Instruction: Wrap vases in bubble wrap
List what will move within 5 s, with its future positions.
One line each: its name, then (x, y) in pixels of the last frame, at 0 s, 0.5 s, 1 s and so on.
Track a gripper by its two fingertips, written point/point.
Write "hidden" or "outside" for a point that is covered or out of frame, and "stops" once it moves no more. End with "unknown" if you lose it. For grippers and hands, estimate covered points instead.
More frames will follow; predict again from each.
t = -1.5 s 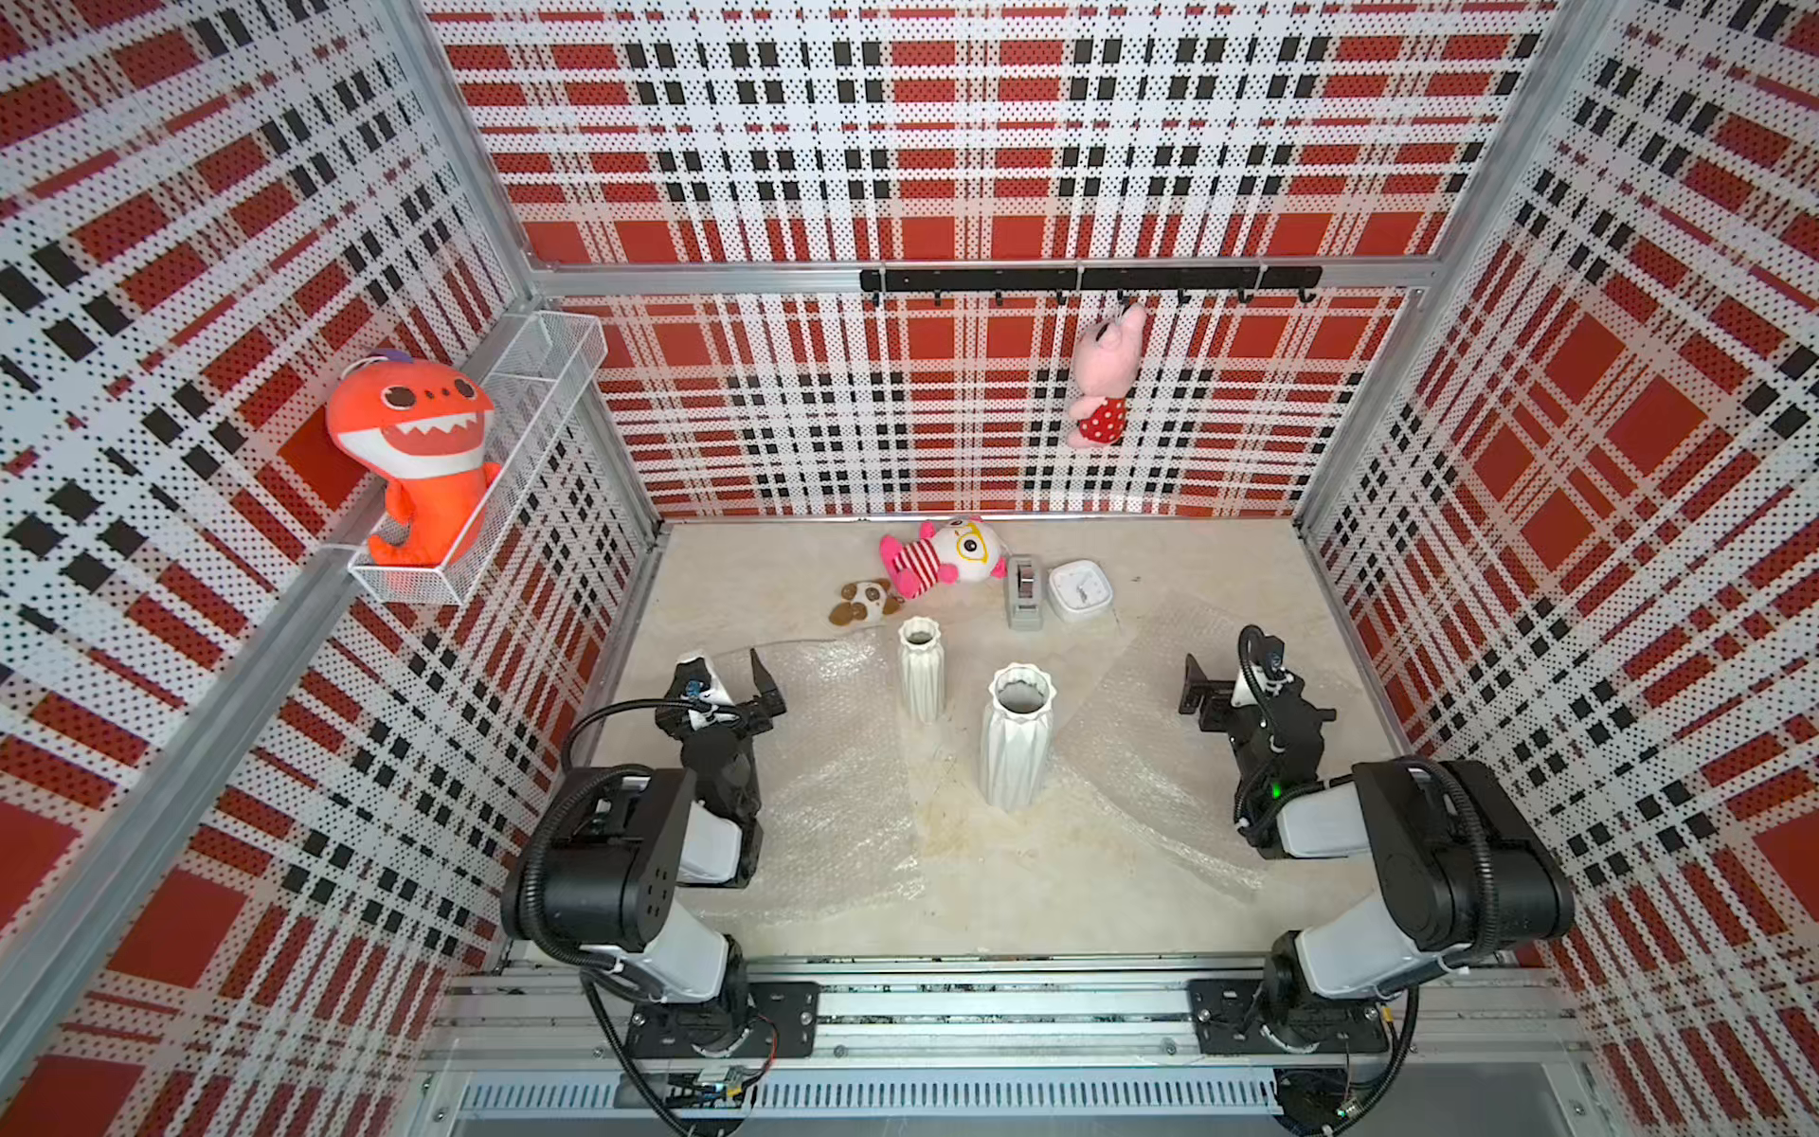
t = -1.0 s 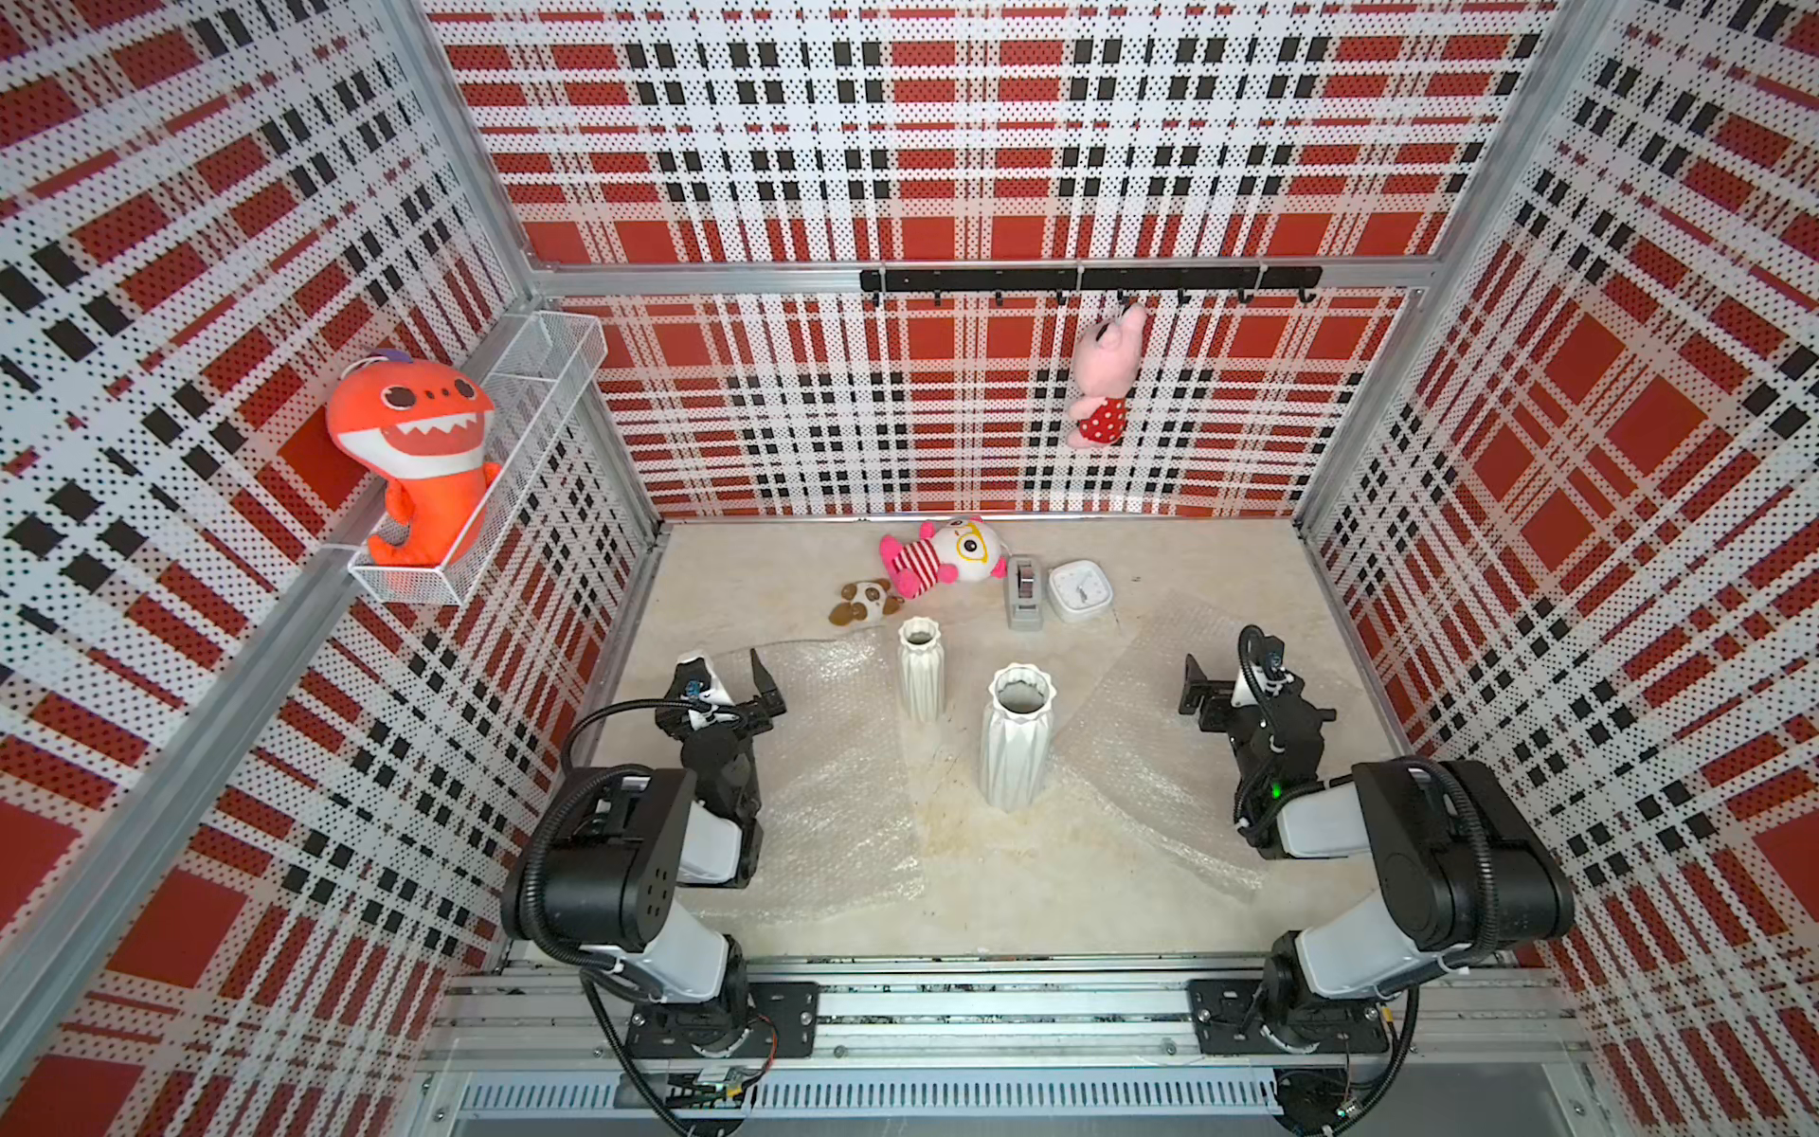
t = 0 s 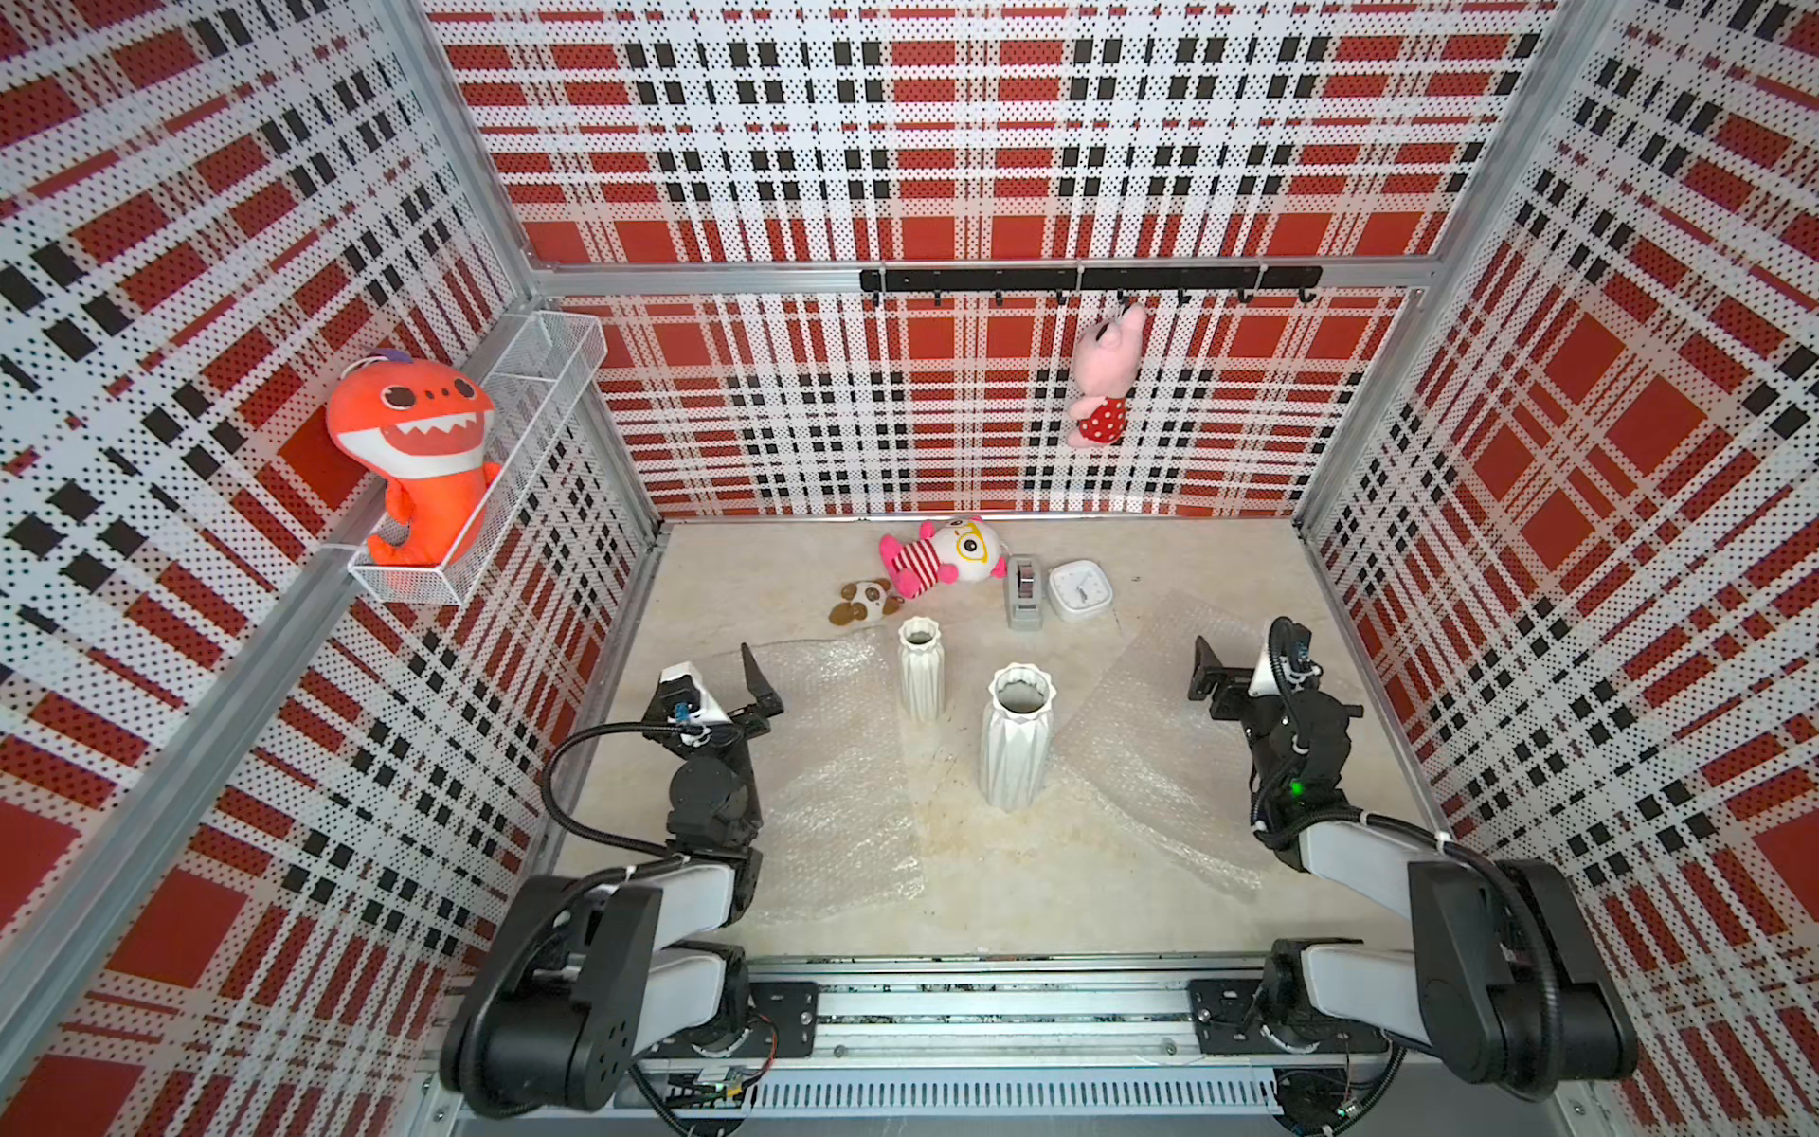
large white ribbed vase: (1015, 736) (1015, 736) (1015, 736) (1015, 736) (1015, 736) (1015, 736) (1015, 736) (1075, 712) (1134, 688) (1163, 685) (1189, 680)
robot's left gripper: (668, 673)/(745, 648) (628, 673)/(684, 634) (723, 684)/(774, 656) (825, 705)/(885, 691) (845, 710)/(909, 698) (845, 708)/(910, 697) (845, 708)/(909, 697) (884, 719)/(944, 707) (992, 773)/(1044, 746) (1058, 781)/(1101, 752) (1069, 782)/(1115, 759)
robot's right gripper: (1200, 640)/(1274, 643) (1190, 640)/(1248, 652) (1121, 703)/(1174, 675) (1039, 781)/(1073, 719) (1006, 754)/(1042, 690) (990, 748)/(1021, 690) (991, 747)/(1018, 692) (1038, 700)/(1071, 653) (1109, 657)/(1158, 628) (1136, 653)/(1190, 634) (1170, 641)/(1225, 632)

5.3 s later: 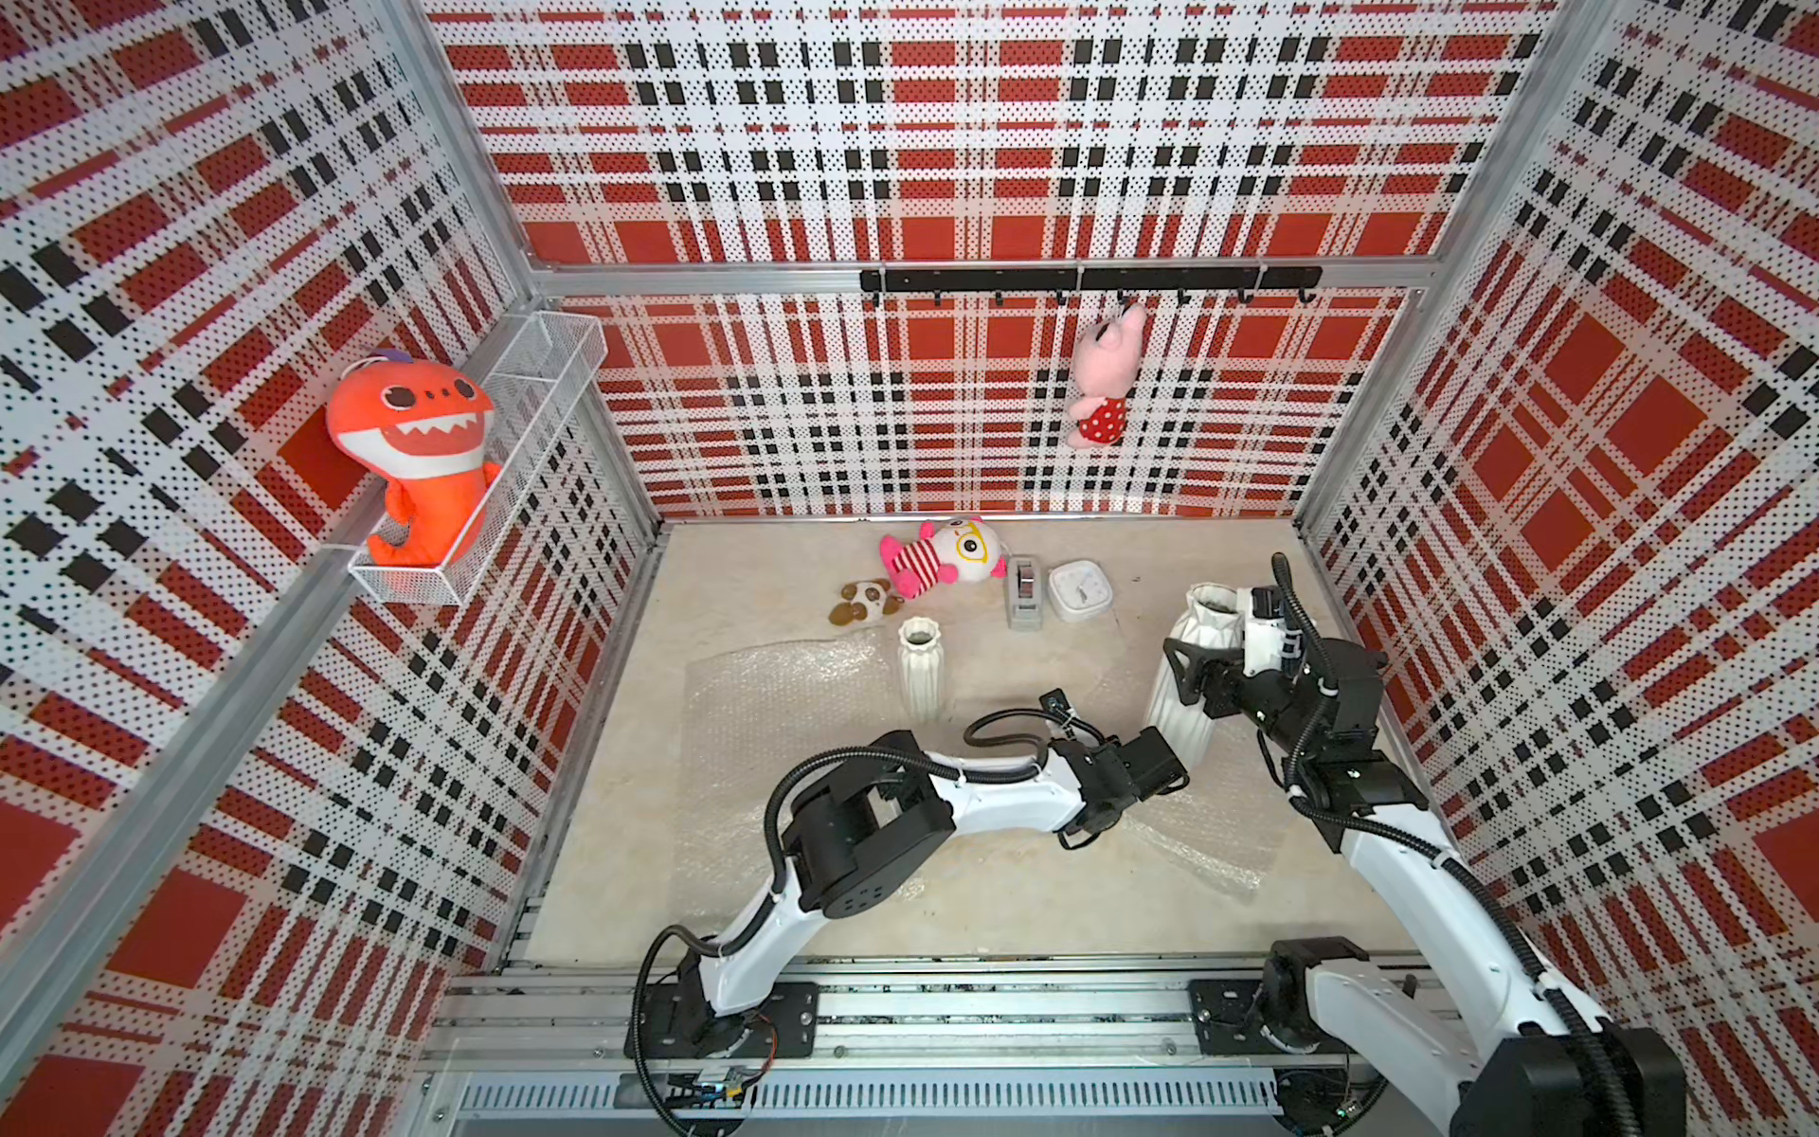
large white ribbed vase: (1194, 679) (1192, 681) (1180, 686) (1163, 728) (1157, 749) (1132, 743) (1104, 740) (1093, 741) (1091, 742) (1104, 740) (1115, 742)
clear bubble wrap sheet: (1185, 748) (1160, 748) (1131, 748) (1112, 746) stops
robot's left gripper: (1071, 773)/(1109, 755) (1071, 761)/(1083, 756) (1027, 753)/(1030, 753) (1006, 736)/(1009, 737) (1026, 729)/(1066, 735) (967, 782)/(1022, 781) (958, 774)/(1010, 765) stops
robot's right gripper: (1170, 642)/(1225, 632) (1169, 645)/(1223, 635) (1159, 646)/(1213, 636) (1122, 689)/(1173, 672) (1117, 705)/(1172, 683) (1084, 706)/(1133, 675) (1042, 718)/(1084, 685) (1032, 729)/(1081, 691) (1065, 768)/(1115, 731) (1086, 766)/(1133, 731) (1097, 775)/(1144, 740)

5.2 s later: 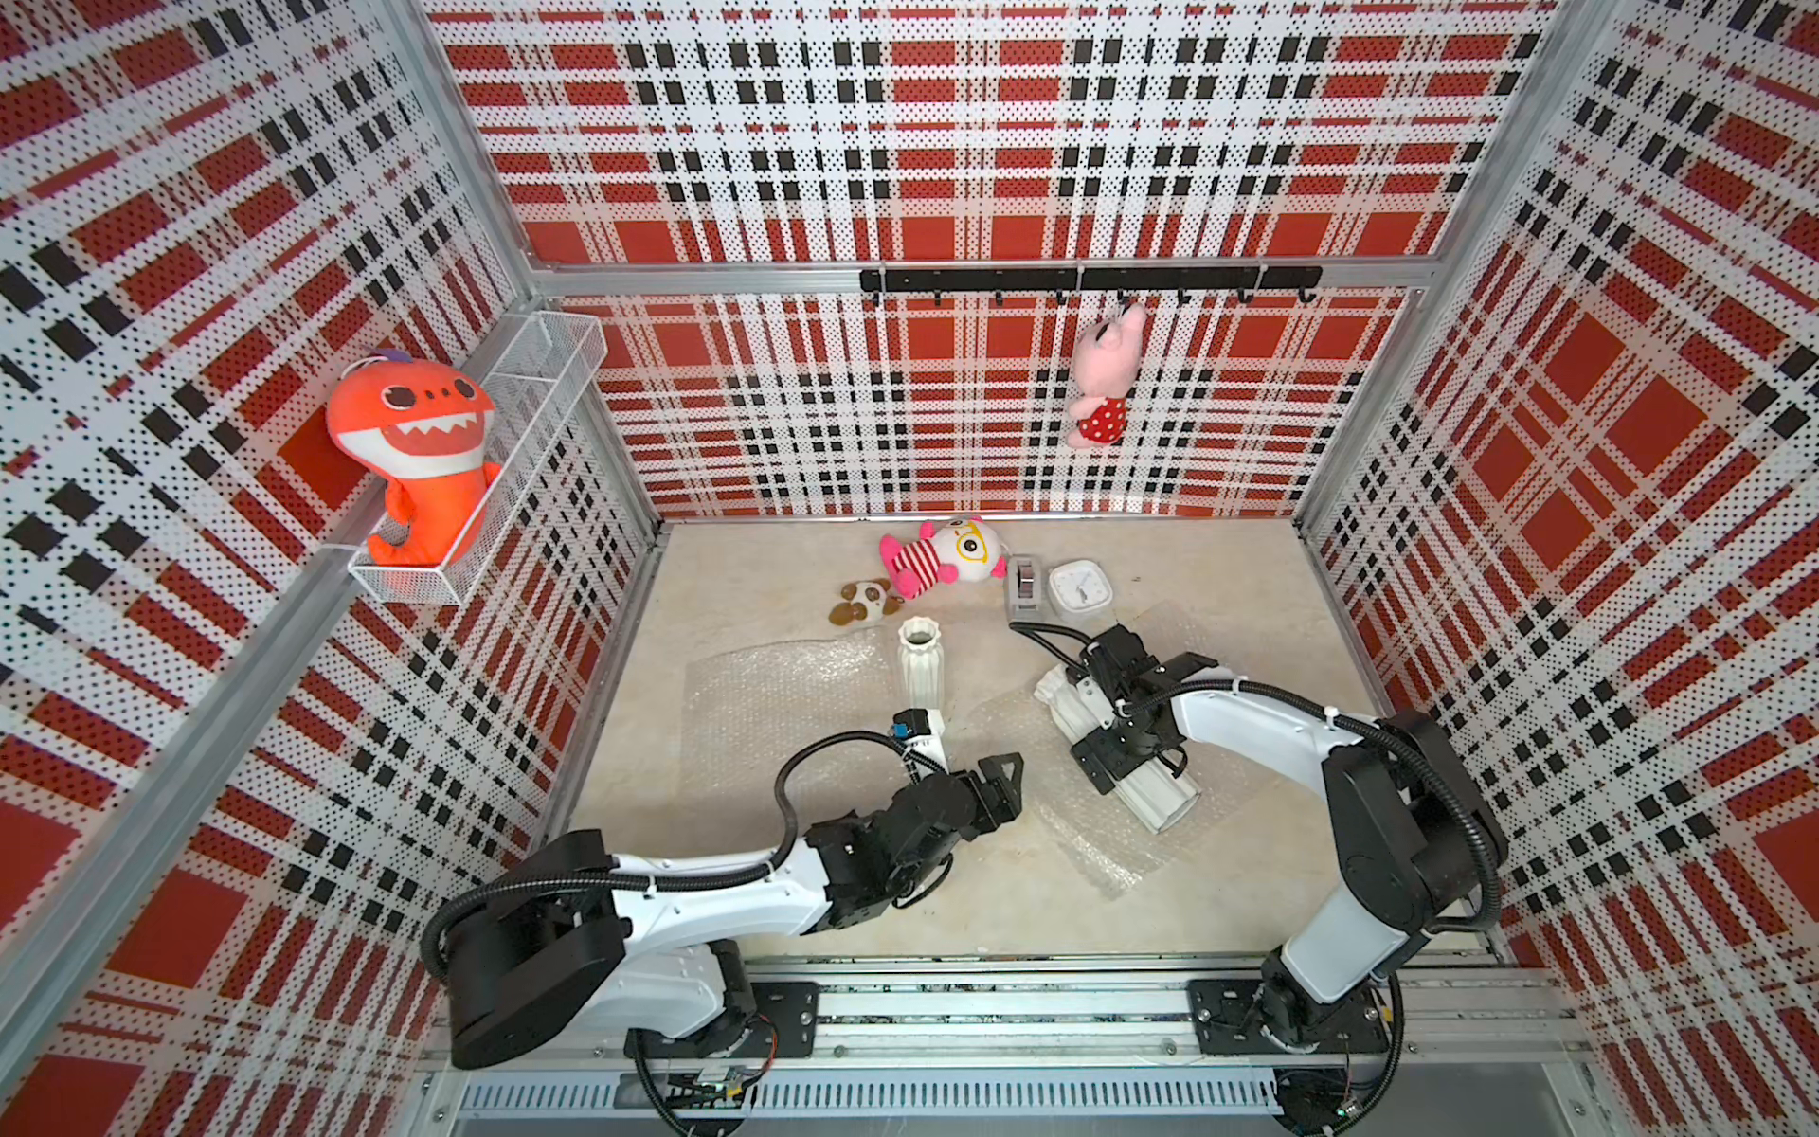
clear bubble wrap sheet: (1111, 745) (1111, 745) (1111, 745) (1113, 744) (1116, 743) (1122, 746) (1133, 753) (1141, 753) (1148, 753) stops
robot's left gripper: (967, 774)/(1019, 758) (938, 779)/(994, 760) (901, 790)/(953, 765) (904, 797)/(959, 773) (910, 798)/(964, 774) (906, 799)/(960, 775) (945, 801)/(1003, 782) (995, 787)/(1053, 768) (1023, 766)/(1078, 742) (1046, 752)/(1098, 726) (1060, 742)/(1113, 716)
robot's right gripper: (1093, 773)/(1147, 732) (1051, 743)/(1113, 699) (1051, 837)/(1089, 808) (1052, 825)/(1070, 812) (1054, 816)/(1056, 815) (1028, 800)/(1030, 799) (1058, 777)/(1059, 776) (1086, 764)/(1088, 763) (1105, 752)/(1107, 752) (1121, 743)/(1123, 743) (1134, 736)/(1154, 733)

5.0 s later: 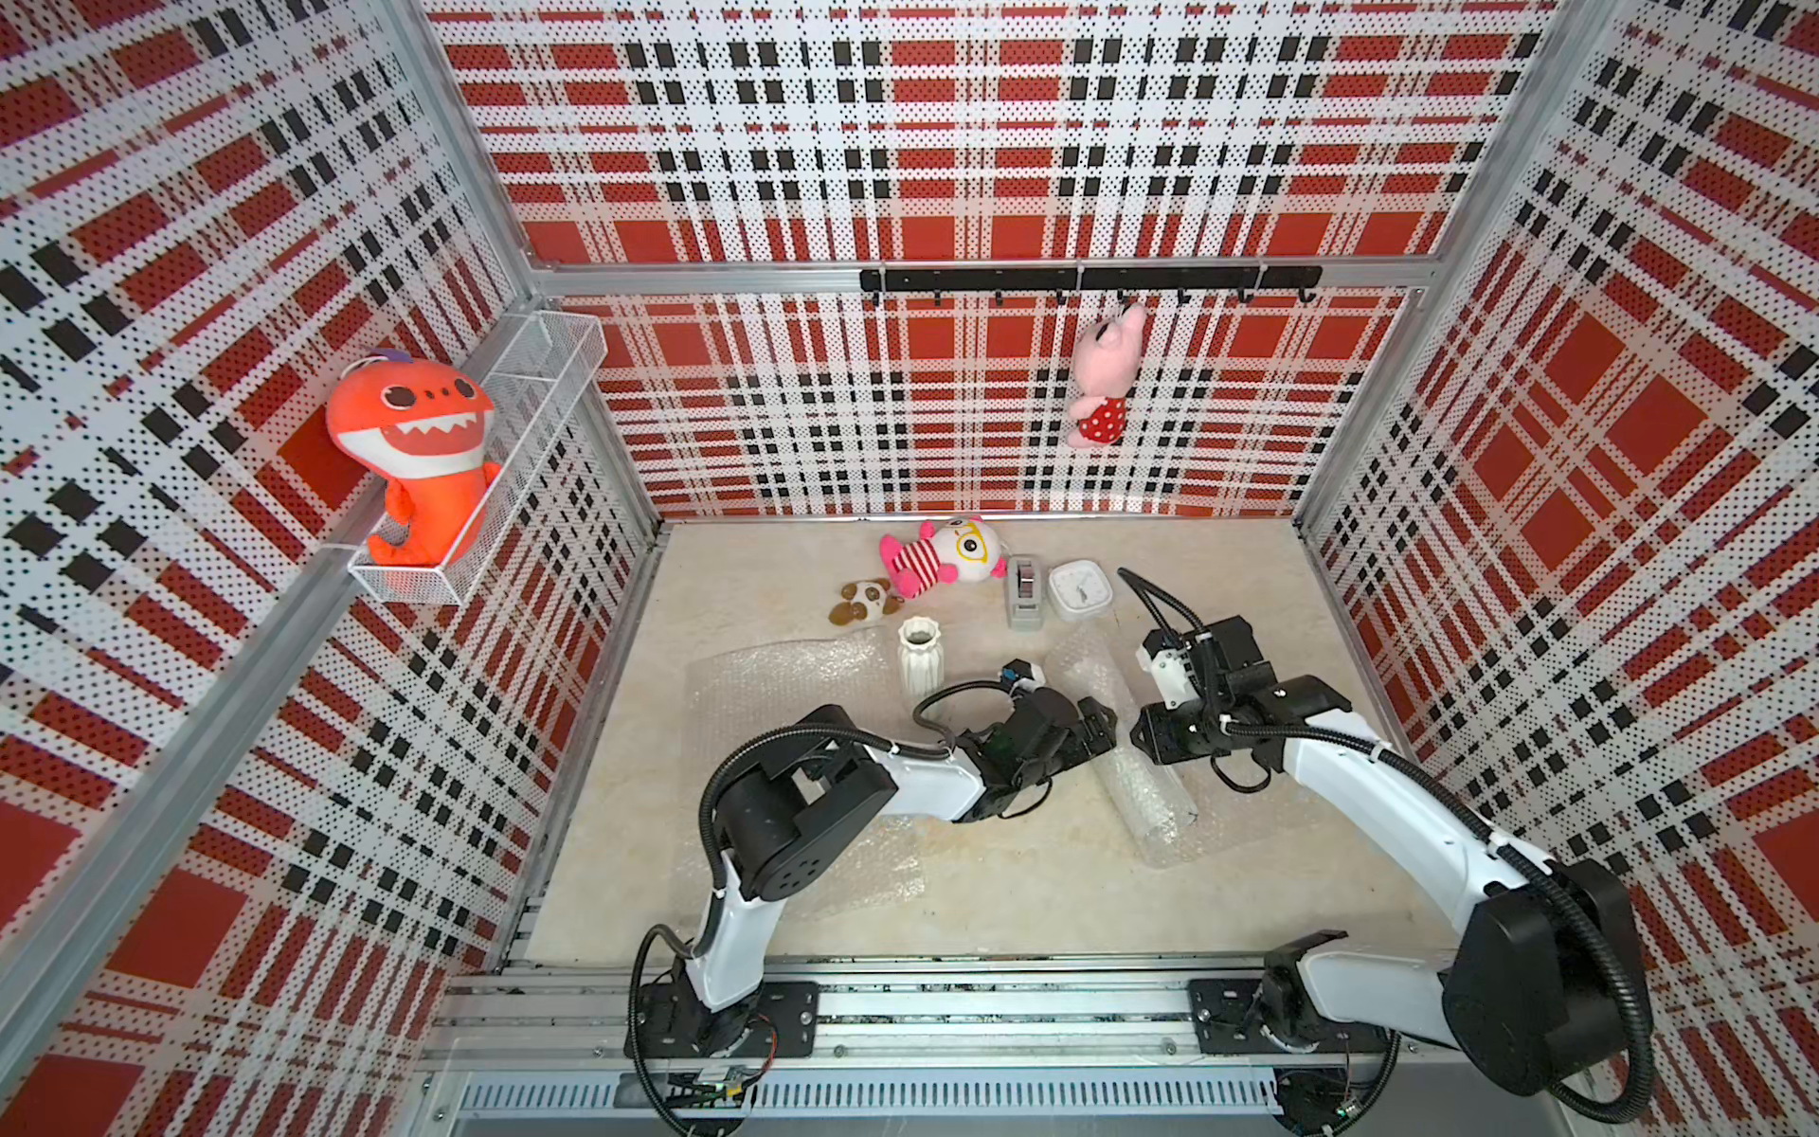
large white ribbed vase: (1134, 756) (1134, 756) (1128, 756) (1127, 751) (1114, 751) (1081, 759) (1057, 772) (1047, 778) stops
clear bubble wrap sheet: (1163, 753) (1163, 753) (1160, 753) (1158, 750) (1146, 750) (1114, 757) (1087, 769) (1076, 775) stops
robot's left gripper: (1059, 742)/(1113, 716) (1060, 741)/(1113, 716) (1060, 741)/(1114, 716) (1065, 721)/(1118, 695) (1044, 715)/(1098, 688) (1011, 735)/(1068, 709) (982, 749)/(1041, 722) stops
robot's right gripper: (1134, 737)/(1149, 734) (1123, 735)/(1163, 727) (1118, 768)/(1161, 761) (1114, 762)/(1169, 753) (1108, 767)/(1167, 756) (1072, 765)/(1124, 754) (1035, 806)/(1081, 790) (1036, 818)/(1084, 801) (1042, 838)/(1091, 825) (1071, 776)/(1128, 767) (1044, 804)/(1103, 792)

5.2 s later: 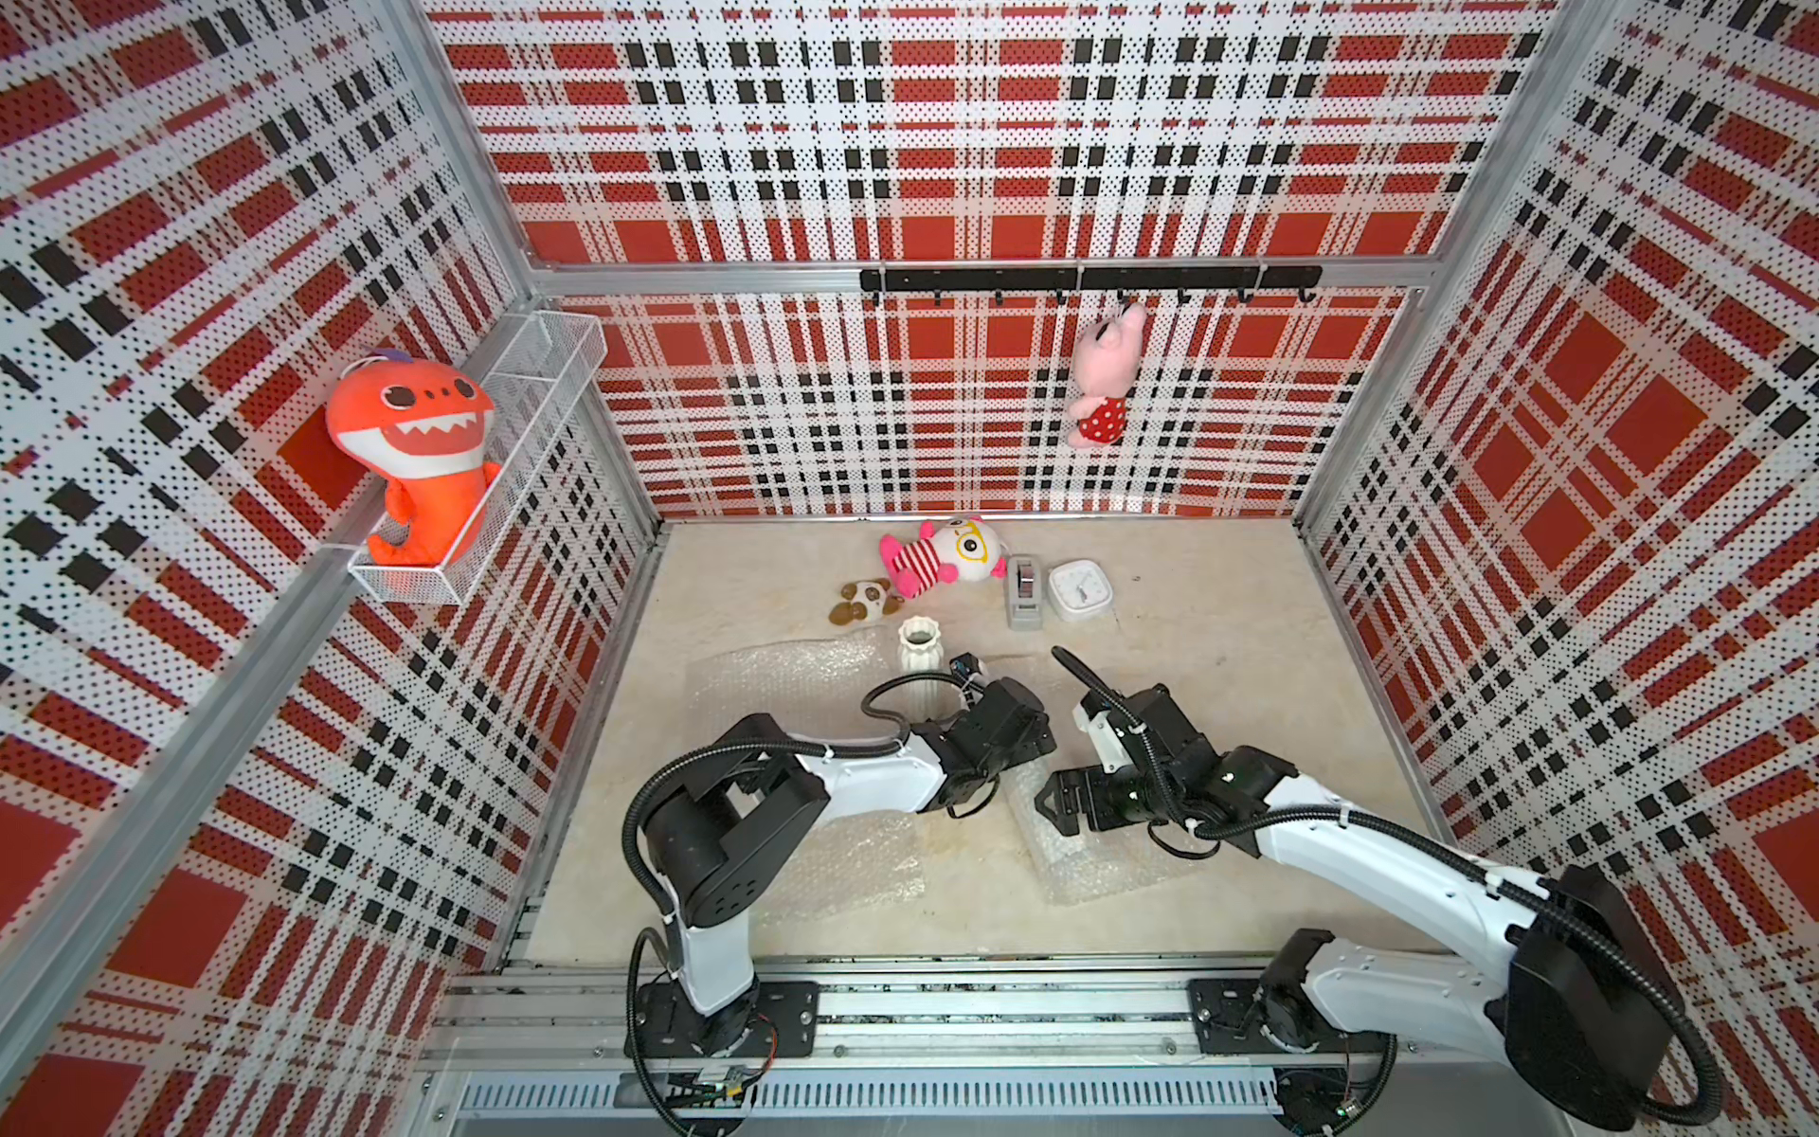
robot's left gripper: (991, 743)/(1046, 723) (995, 747)/(1051, 725) (987, 745)/(1048, 721) (966, 763)/(1027, 737) (986, 770)/(1042, 748) (994, 768)/(1047, 749) (1000, 765)/(1052, 747) (1004, 752)/(1065, 731) (1032, 776)/(1094, 758) (1030, 773)/(1088, 766) (1025, 775)/(1084, 781)
robot's right gripper: (1038, 804)/(1099, 793) (1031, 811)/(1075, 800) (1042, 806)/(1071, 804) (1039, 806)/(1062, 810) (1043, 805)/(1071, 812) (1064, 777)/(1111, 774) (1050, 787)/(1090, 778) (1090, 775)/(1129, 775) (1097, 772)/(1137, 775) (1116, 760)/(1155, 770) (1105, 779)/(1126, 787)

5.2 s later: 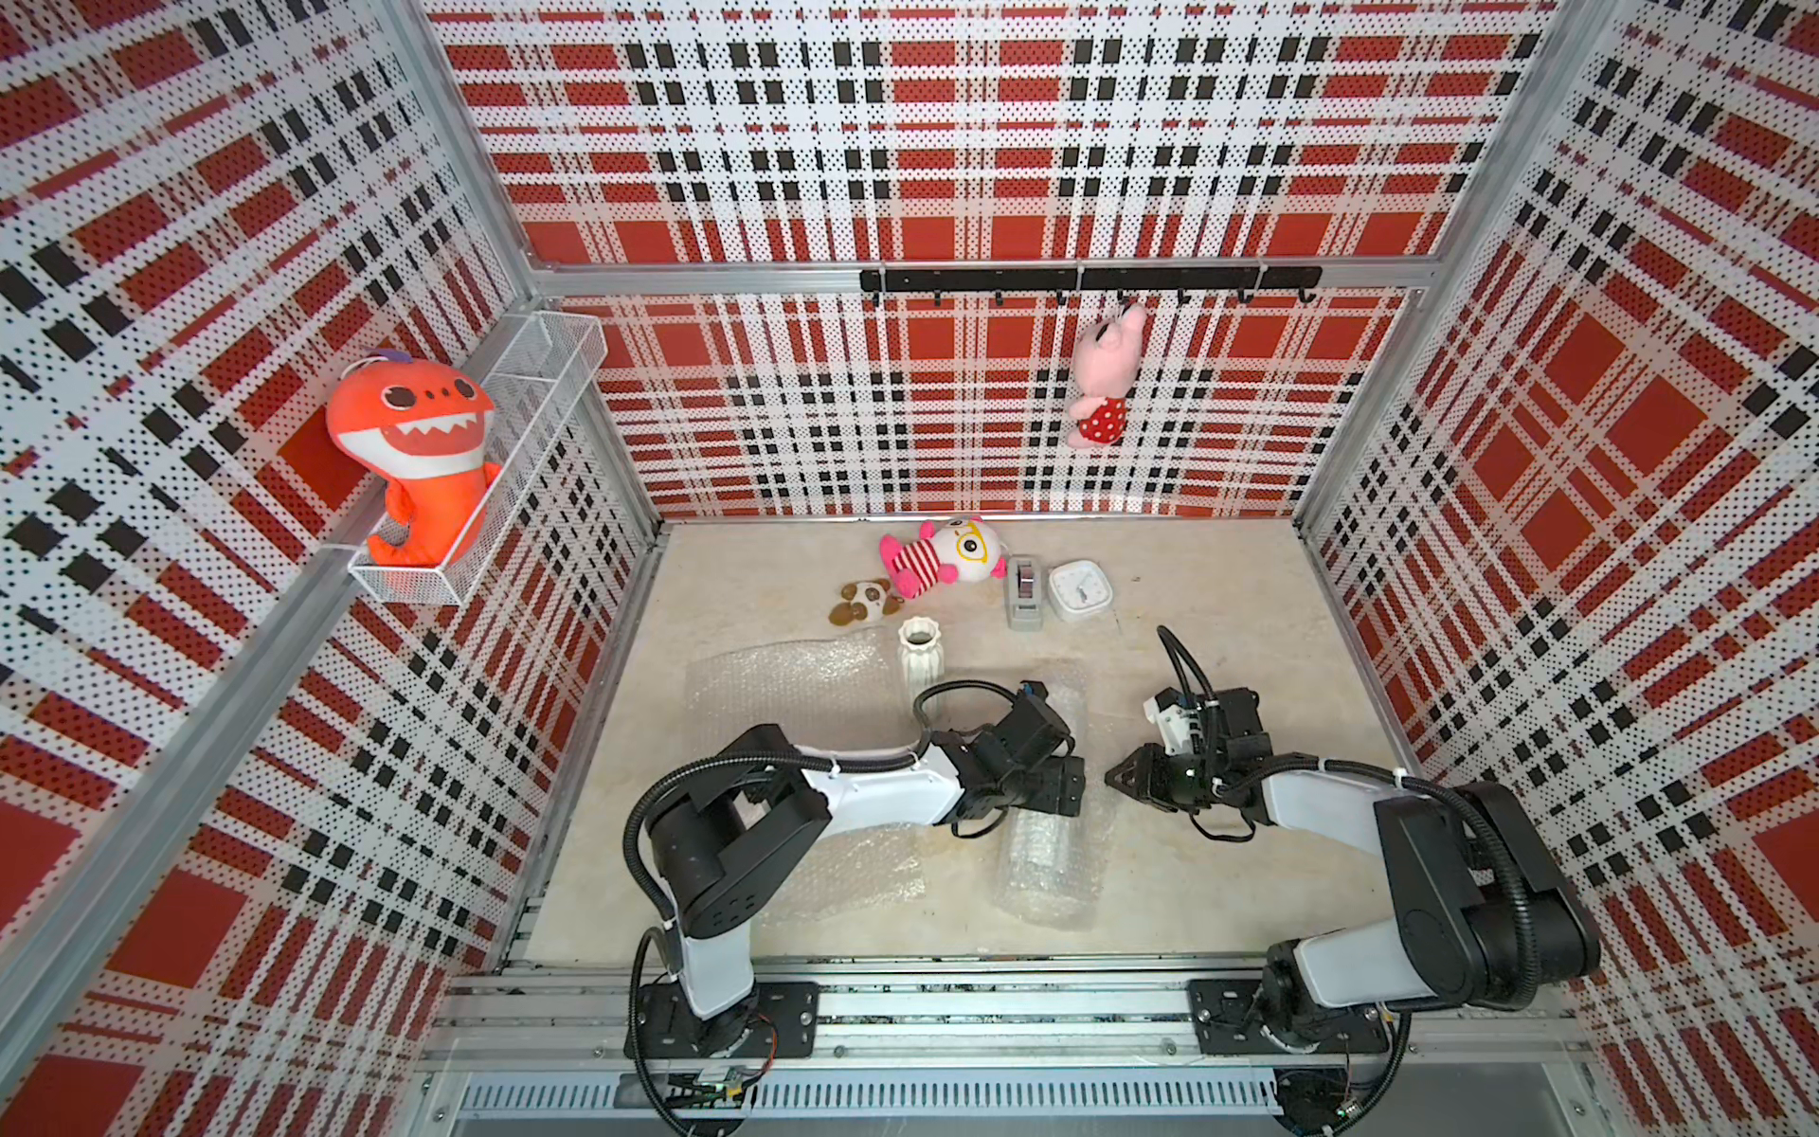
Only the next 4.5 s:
clear bubble wrap sheet: (1054, 793) (1050, 796) (1041, 784) (1028, 774) stops
robot's left gripper: (1019, 774)/(1082, 785) (1007, 776)/(1073, 789) (1007, 773)/(1064, 786) (1002, 764)/(1058, 778) (999, 752)/(1065, 764) (995, 752)/(1060, 758) (999, 755)/(1052, 759) (1002, 756)/(1053, 761) (1005, 758)/(1056, 762) (1003, 762)/(1067, 767)
robot's right gripper: (1107, 778)/(1119, 782) (1109, 770)/(1111, 771) (1086, 746)/(1087, 747) (1060, 732)/(1061, 732) (1049, 723)/(1050, 724) (1038, 721)/(1040, 722) (1042, 718)/(1049, 722) (1079, 795)/(1083, 796) (1052, 812)/(1054, 813) (1041, 816)/(1042, 816)

